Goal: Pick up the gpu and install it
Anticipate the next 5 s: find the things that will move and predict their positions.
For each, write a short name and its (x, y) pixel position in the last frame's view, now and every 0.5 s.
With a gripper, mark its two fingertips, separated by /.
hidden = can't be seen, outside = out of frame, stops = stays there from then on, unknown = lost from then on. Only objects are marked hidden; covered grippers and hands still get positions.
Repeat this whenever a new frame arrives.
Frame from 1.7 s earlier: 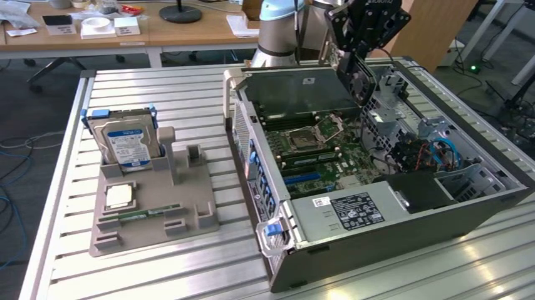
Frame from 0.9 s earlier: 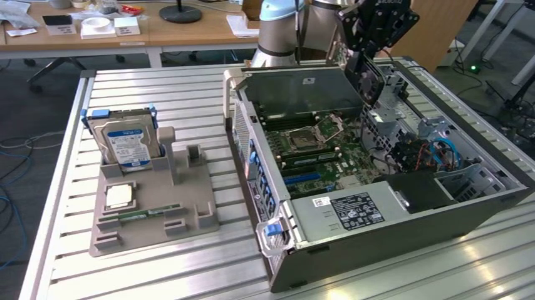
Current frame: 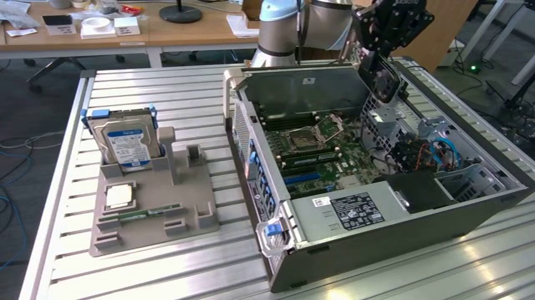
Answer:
graphics card: (373, 70) (379, 69) (384, 69) (389, 69) (393, 68) stops
gripper: (378, 67)/(370, 68) (384, 67)/(376, 67) (389, 66)/(381, 67) (394, 66)/(387, 66) stops

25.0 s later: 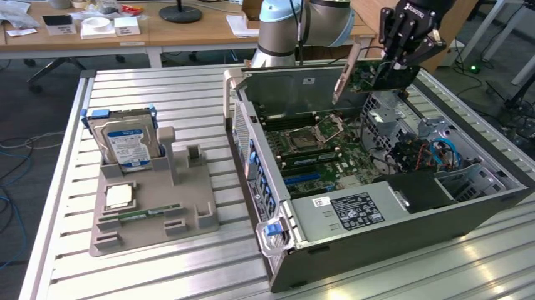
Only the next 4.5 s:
graphics card: (377, 75) (376, 76) (376, 76) (375, 77) (375, 77) (374, 79) (372, 80) (371, 81) stops
gripper: (383, 73)/(388, 78) (383, 73)/(388, 78) (381, 75)/(386, 80) (381, 75)/(386, 80) (381, 75)/(386, 80) (379, 77)/(385, 83) (379, 78)/(384, 83) (377, 79)/(382, 84) (375, 79)/(380, 84) (373, 79)/(378, 84)

